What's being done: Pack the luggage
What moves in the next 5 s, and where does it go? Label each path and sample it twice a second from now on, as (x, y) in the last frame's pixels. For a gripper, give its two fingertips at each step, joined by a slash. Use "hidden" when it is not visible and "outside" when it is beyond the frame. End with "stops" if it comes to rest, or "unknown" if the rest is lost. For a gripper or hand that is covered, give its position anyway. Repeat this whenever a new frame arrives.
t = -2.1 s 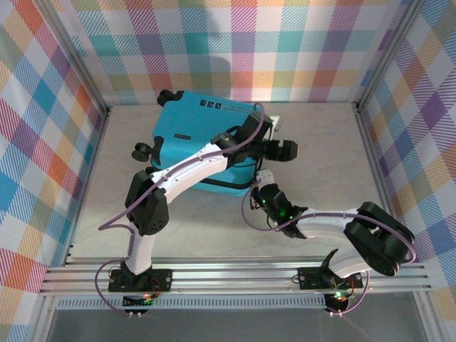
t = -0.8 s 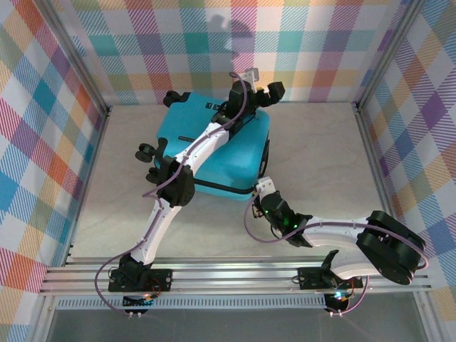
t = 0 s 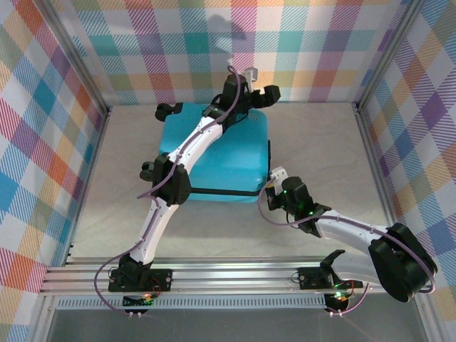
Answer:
turquoise hard-shell suitcase: (212, 152) (212, 152) (212, 152) (203, 159) (193, 167) (193, 169) (200, 168) (206, 166) (209, 166) stops
robot's left gripper: (261, 95)/(279, 92) (264, 97)/(280, 96) (267, 99)/(283, 99) (267, 115)/(281, 115) (257, 117)/(270, 116) (259, 117)/(271, 115) (266, 122)/(280, 120) (209, 103)/(229, 97) (177, 148)/(197, 142) (153, 185)/(174, 173) (147, 191)/(171, 175)
robot's right gripper: (269, 186)/(269, 186) (270, 183)/(270, 183) (267, 184)/(267, 184) (247, 200)/(247, 200) (249, 189)/(249, 189) (250, 163)/(251, 162) (253, 146)/(253, 146) (265, 154)/(265, 154) (266, 155)/(267, 155) (268, 158)/(268, 158) (269, 163)/(270, 163)

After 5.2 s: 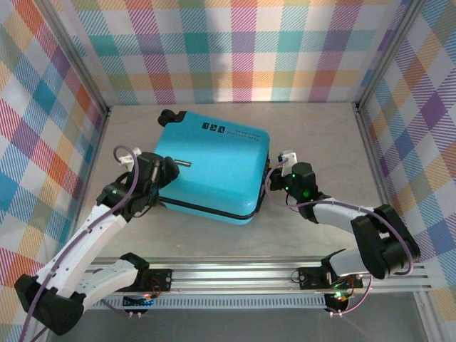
turquoise hard-shell suitcase: (212, 167) (202, 157) (203, 152) (203, 151) (203, 151) (204, 150) (204, 150) (205, 150) (204, 152) (199, 153) (193, 157)
robot's left gripper: (145, 181)/(168, 165) (139, 140)/(159, 125) (139, 108)/(161, 96) (227, 96)/(250, 93) (273, 115)/(291, 111) (271, 123)/(290, 117) (266, 127)/(286, 123) (267, 127)/(286, 124) (270, 132)/(287, 130) (269, 134)/(286, 132) (258, 149)/(276, 149)
robot's right gripper: (270, 167)/(270, 167) (255, 183)/(256, 183) (242, 192)/(242, 192) (241, 192)/(242, 192) (242, 192)/(242, 192) (246, 189)/(246, 189) (257, 182)/(257, 182) (270, 176)/(270, 176) (271, 169)/(271, 169) (264, 161)/(265, 161) (254, 178)/(255, 178)

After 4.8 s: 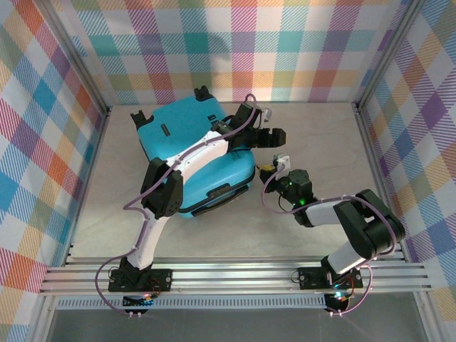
turquoise hard-shell suitcase: (196, 155) (190, 160) (185, 164) (185, 163) (186, 163) (190, 161) (211, 151) (232, 142) (245, 137) stops
robot's left gripper: (266, 140)/(283, 139) (238, 143)/(257, 144) (210, 150)/(232, 149) (181, 146)/(208, 143) (125, 162)/(152, 150) (135, 161)/(158, 149) (158, 140)/(179, 131) (203, 130)/(222, 123) (179, 120)/(202, 112) (132, 162)/(156, 152) (134, 173)/(158, 167)
robot's right gripper: (262, 167)/(262, 167) (245, 189)/(246, 188) (244, 181)/(244, 181) (249, 170)/(255, 167) (245, 123)/(263, 119) (219, 141)/(233, 140) (230, 137)/(244, 137) (272, 126)/(286, 131) (294, 120)/(313, 128) (316, 156)/(339, 165) (314, 162)/(336, 168)

